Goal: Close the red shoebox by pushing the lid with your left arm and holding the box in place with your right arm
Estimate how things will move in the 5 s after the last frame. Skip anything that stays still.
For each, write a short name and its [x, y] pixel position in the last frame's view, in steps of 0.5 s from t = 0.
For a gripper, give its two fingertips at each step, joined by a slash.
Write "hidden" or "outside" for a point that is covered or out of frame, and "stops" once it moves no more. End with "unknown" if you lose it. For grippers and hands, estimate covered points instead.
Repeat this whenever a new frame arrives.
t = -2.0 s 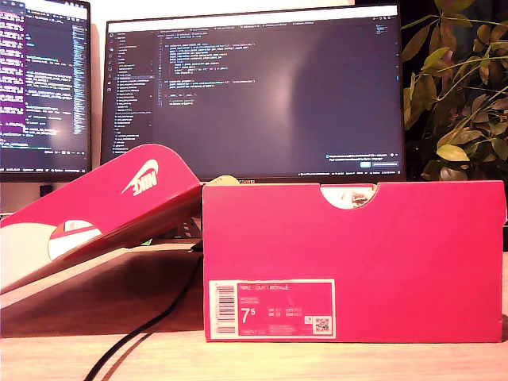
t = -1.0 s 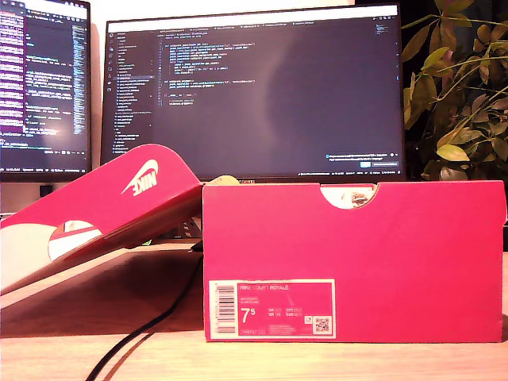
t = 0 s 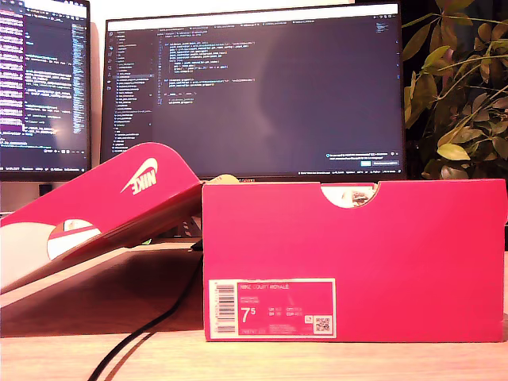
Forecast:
red Nike shoebox: [300, 252] [300, 252] [300, 252] [300, 252] [301, 247] [303, 238] [304, 229] [278, 227] [298, 230] [316, 231] [322, 232]
right gripper: outside outside [484, 187]/[492, 190] [441, 208]/[450, 212] [417, 222]/[427, 225] [415, 228]/[424, 230] [412, 233]/[421, 236] [387, 231]/[397, 234] [389, 212]/[398, 214] [444, 121]/[451, 123] [458, 105]/[465, 107]

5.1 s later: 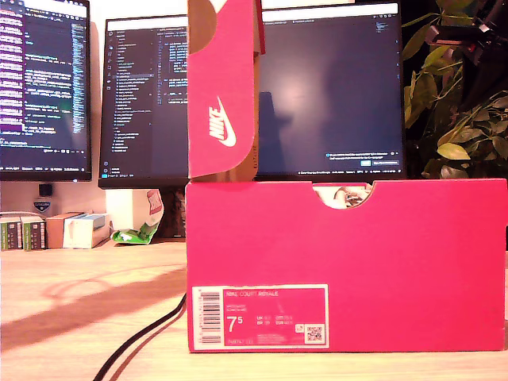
red Nike shoebox: [322, 232] [335, 222] [346, 264] stops
left gripper: outside [181, 20]/[185, 16] [198, 43]/[204, 39] [190, 47]/[195, 43] [175, 51]/[181, 46] [135, 44]/[141, 40] [53, 31]/[58, 26] [16, 54]/[19, 50] outside outside outside
right gripper: [459, 106]/[465, 108] [456, 103]/[462, 105] [407, 43]/[413, 44] [387, 145]/[394, 147] [385, 166]/[393, 167] [383, 141]/[391, 142] outside outside outside outside outside

